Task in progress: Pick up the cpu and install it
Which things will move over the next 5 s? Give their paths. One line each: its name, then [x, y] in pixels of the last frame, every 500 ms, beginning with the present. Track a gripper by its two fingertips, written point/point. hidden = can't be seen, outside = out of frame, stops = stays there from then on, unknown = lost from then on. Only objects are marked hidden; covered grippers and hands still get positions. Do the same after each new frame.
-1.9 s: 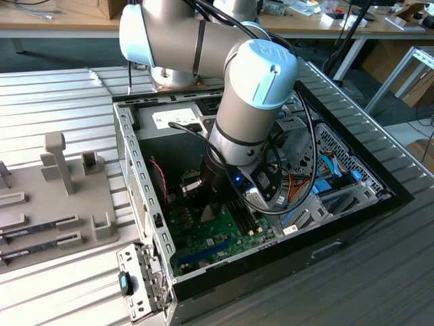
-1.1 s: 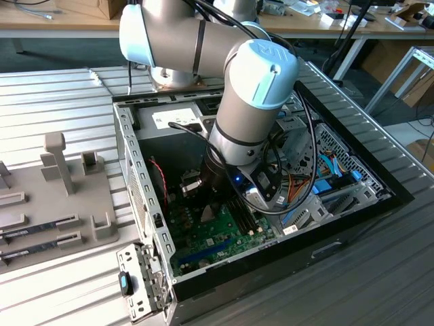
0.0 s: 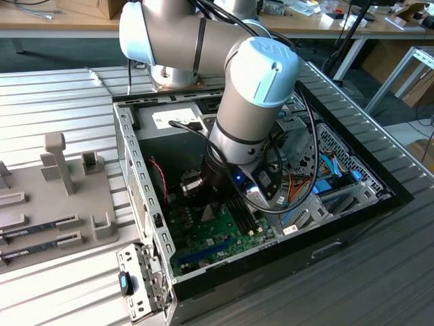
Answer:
gripper: [214, 211]/[199, 214] [214, 210]/[200, 214] [216, 207]/[201, 211] [214, 206]/[204, 209] [212, 206]/[212, 206] [218, 204]/[218, 204] [221, 199]/[221, 199] [223, 197]/[222, 197] stops

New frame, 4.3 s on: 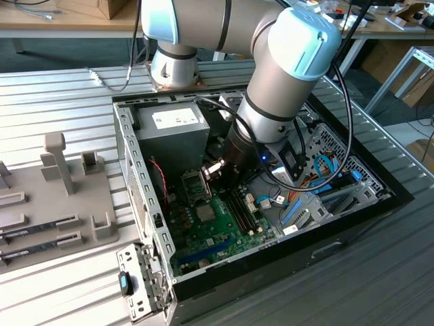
gripper: [223, 197]/[223, 197] [223, 197]/[223, 197] [221, 192]/[221, 192] [221, 184]/[221, 184] [221, 179]/[220, 179] [222, 175]/[222, 175] [221, 172]/[221, 172] [221, 172]/[220, 173] [220, 171]/[220, 171] [220, 168]/[220, 168] [219, 162]/[219, 162]

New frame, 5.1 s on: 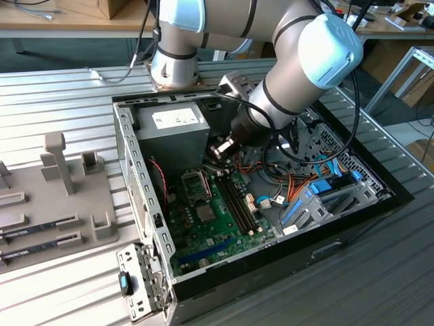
gripper: [219, 160]/[219, 160] [217, 160]/[216, 160] [216, 162]/[216, 162] [215, 166]/[214, 166] [213, 166]/[213, 166] [212, 167]/[212, 167] [212, 169]/[211, 169] [211, 170]/[211, 170] stops

